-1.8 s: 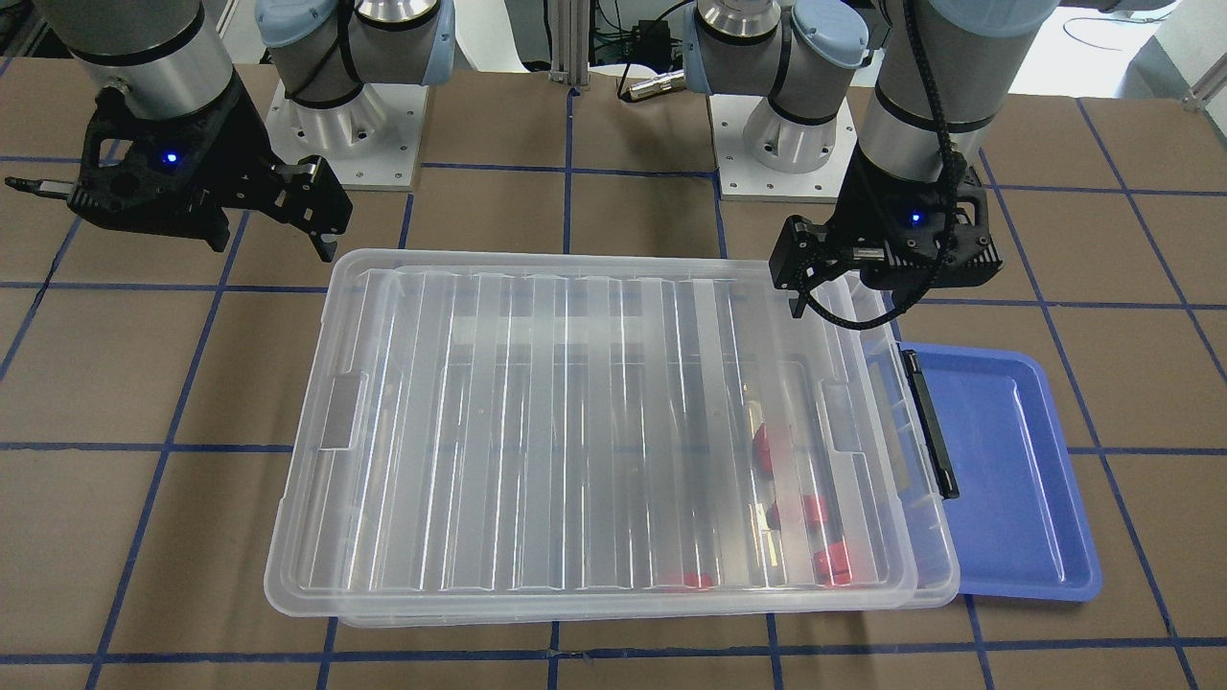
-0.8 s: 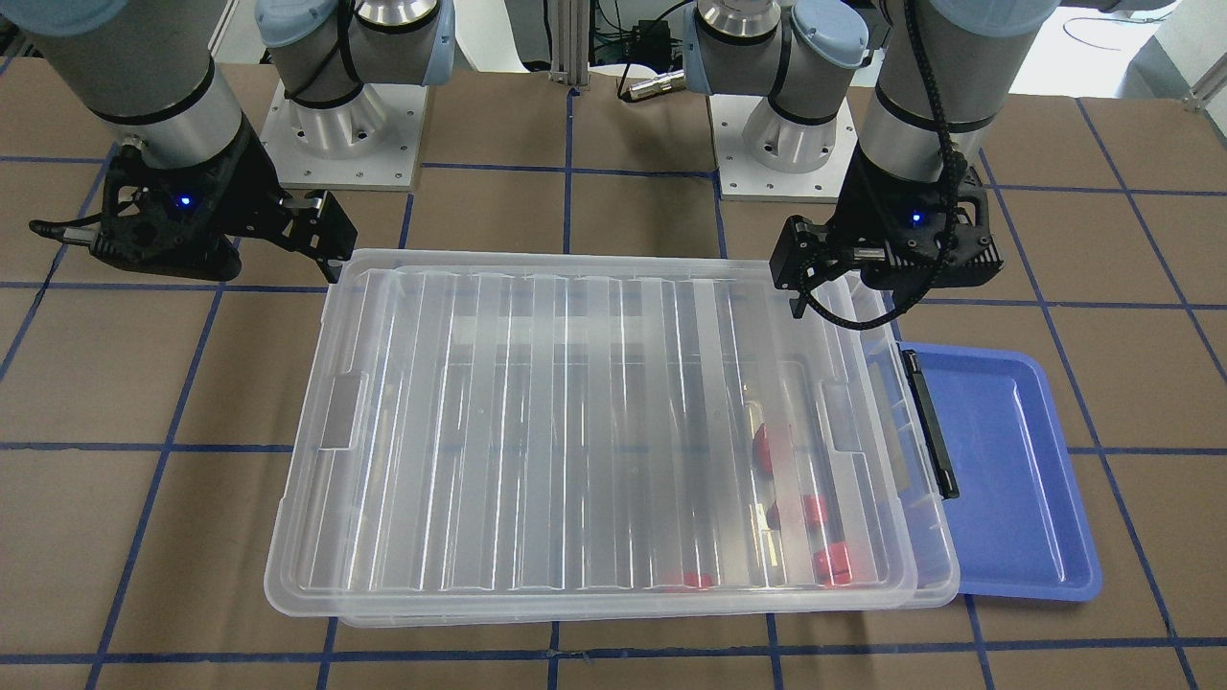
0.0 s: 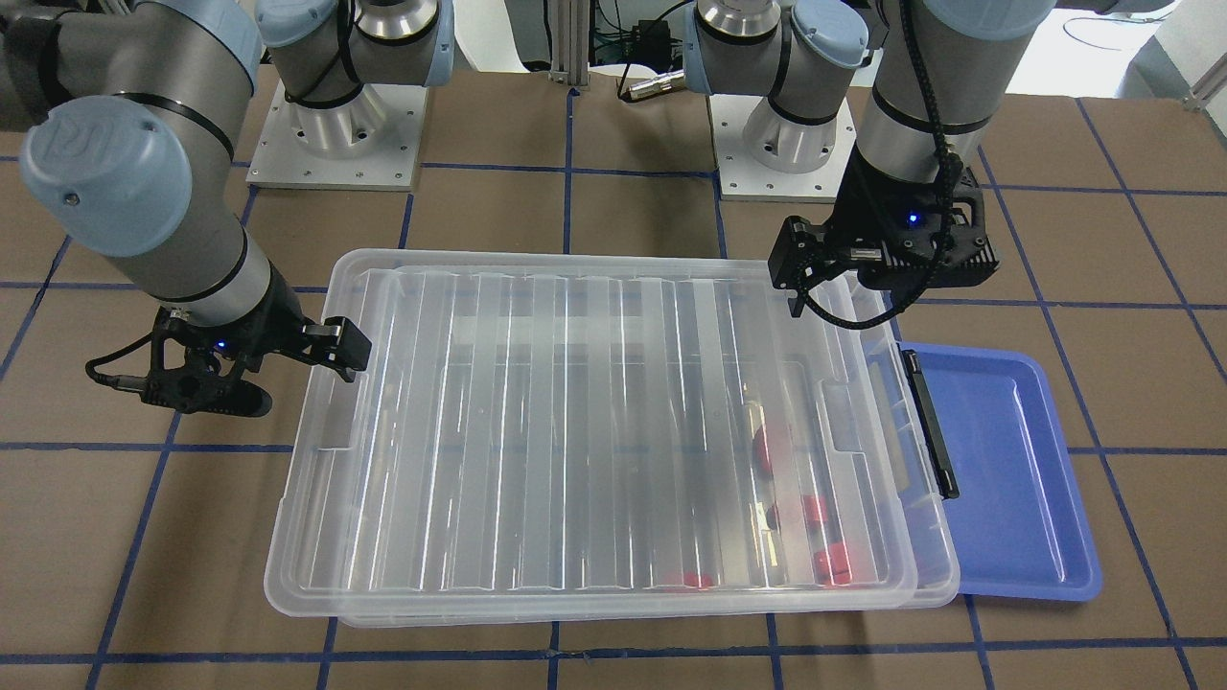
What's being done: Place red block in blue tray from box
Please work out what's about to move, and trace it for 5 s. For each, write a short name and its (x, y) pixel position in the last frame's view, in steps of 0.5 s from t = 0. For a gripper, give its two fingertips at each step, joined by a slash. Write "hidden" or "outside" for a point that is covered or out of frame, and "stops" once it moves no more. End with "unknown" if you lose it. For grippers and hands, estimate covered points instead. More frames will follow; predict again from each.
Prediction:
clear plastic box lid: (592, 433) (591, 433) (589, 433) (566, 434) (524, 436) (481, 438) (443, 440) (406, 441) (398, 441) stops
robot's left gripper: (890, 307)/(798, 311) (890, 307)/(798, 312) (891, 309)/(798, 314) (892, 308)/(799, 313) (897, 309)/(804, 314) (899, 311)/(806, 316) (894, 309)/(802, 315) (892, 317)/(801, 324) (871, 357)/(787, 366) (830, 396)/(756, 404) (796, 418)/(727, 423)
robot's right gripper: (350, 370)/(263, 361) (345, 391)/(260, 381) (328, 399)/(244, 388) (302, 403)/(217, 392) (254, 407)/(168, 395) (209, 409)/(122, 396) (167, 409)/(75, 398) (137, 410)/(44, 400) (130, 410)/(35, 401) (125, 404)/(27, 394) (121, 340)/(16, 331)

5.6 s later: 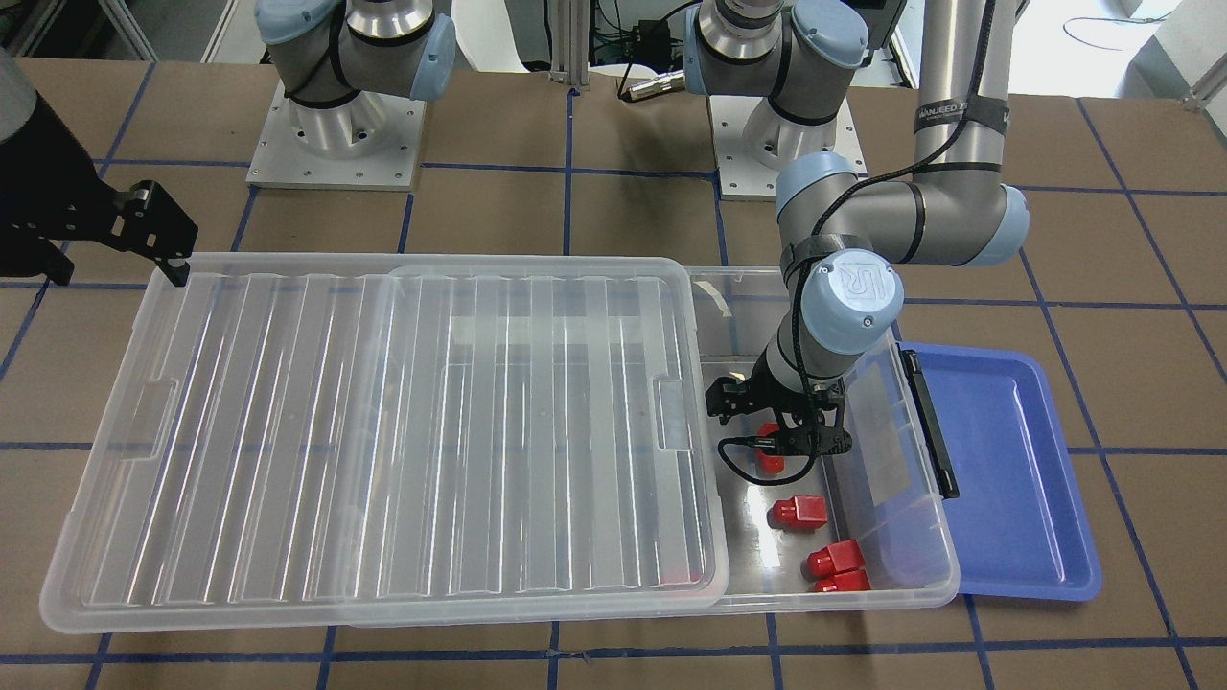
red block: (771, 447) (771, 447) (771, 447) (774, 447) (793, 446) (889, 430) (985, 414) (1062, 409) (1018, 470) (1011, 472) (1007, 473)
robot's left gripper: (792, 414)/(726, 417) (793, 431)/(727, 433) (799, 443)/(734, 442) (786, 448)/(759, 448) (794, 444)/(768, 445) (846, 414)/(816, 415) (1031, 396)/(999, 396) (1091, 432)/(1063, 430) (1030, 469)/(1006, 468) (1033, 469)/(990, 466) (1056, 418)/(988, 412)
robot's right gripper: (180, 278)/(72, 276) (187, 302)/(83, 301) (189, 301)/(85, 299) (188, 301)/(84, 299) (186, 300)/(81, 298) (184, 301)/(79, 299) (185, 302)/(80, 299) (186, 302)/(83, 300) (182, 306)/(79, 304) (130, 331)/(29, 324) (79, 358)/outside

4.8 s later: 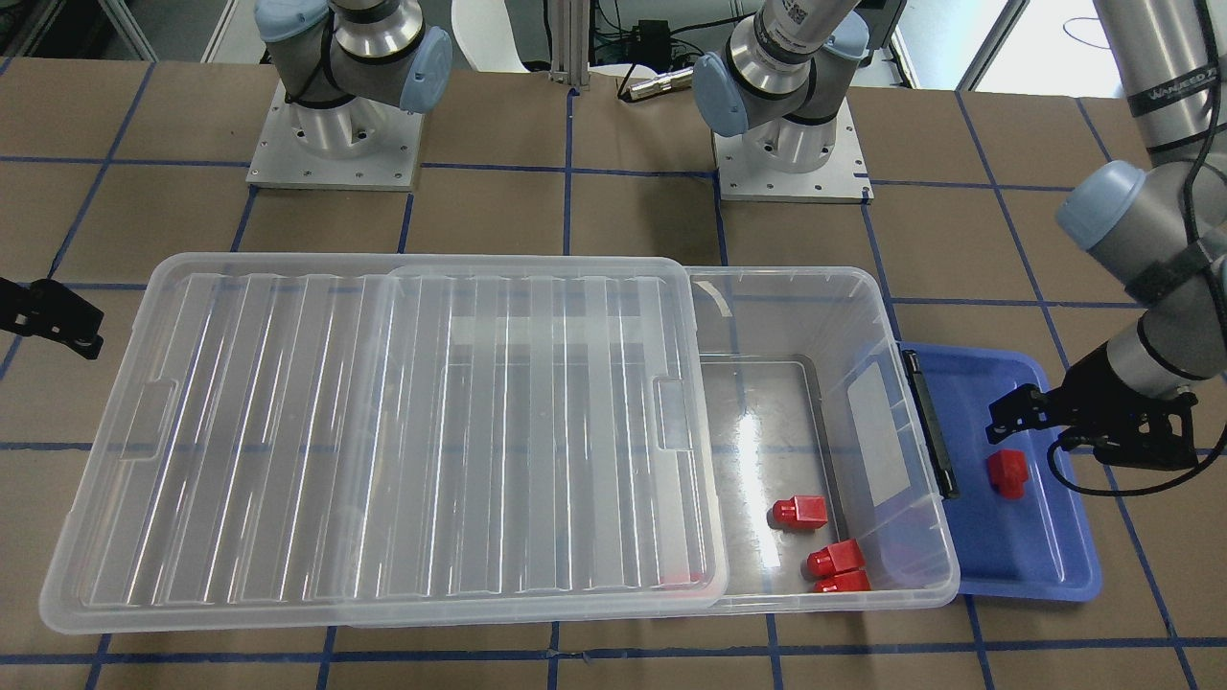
clear plastic box lid: (393, 441) (393, 441) (393, 441) (400, 441) (414, 441) (448, 440) (494, 440) (538, 439) (565, 439) (593, 439) (602, 439)
robot's left gripper: (1056, 443)/(990, 437) (1039, 382)/(962, 379) (956, 330)/(870, 332) (919, 314)/(834, 319) (918, 314)/(834, 320) (921, 314)/(836, 320) (922, 314)/(837, 321) (922, 314)/(837, 320) (921, 315)/(836, 321) (921, 315)/(836, 321) (898, 316)/(812, 320)
robot's right gripper: (94, 349)/outside (69, 376)/outside (85, 391)/outside (106, 399)/(21, 388) (123, 398)/(38, 389) (163, 397)/(76, 393) (219, 394)/(132, 388) (282, 390)/(195, 382) (308, 388)/(221, 380) (285, 339)/(189, 329) (296, 290)/(197, 282)

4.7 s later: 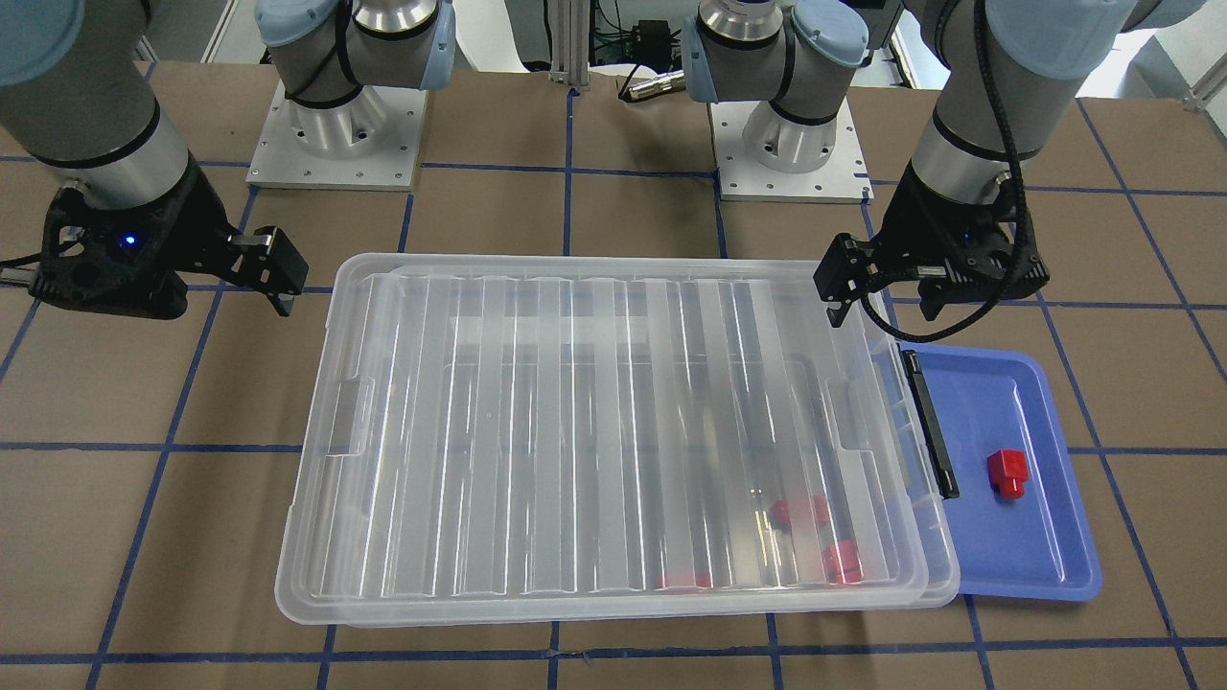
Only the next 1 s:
robot's left gripper: (920, 315)/(836, 321) (874, 315)/(788, 319) (866, 281)/(779, 285)
robot's right gripper: (286, 311)/(188, 301) (298, 286)/(198, 278) (344, 263)/(245, 261)

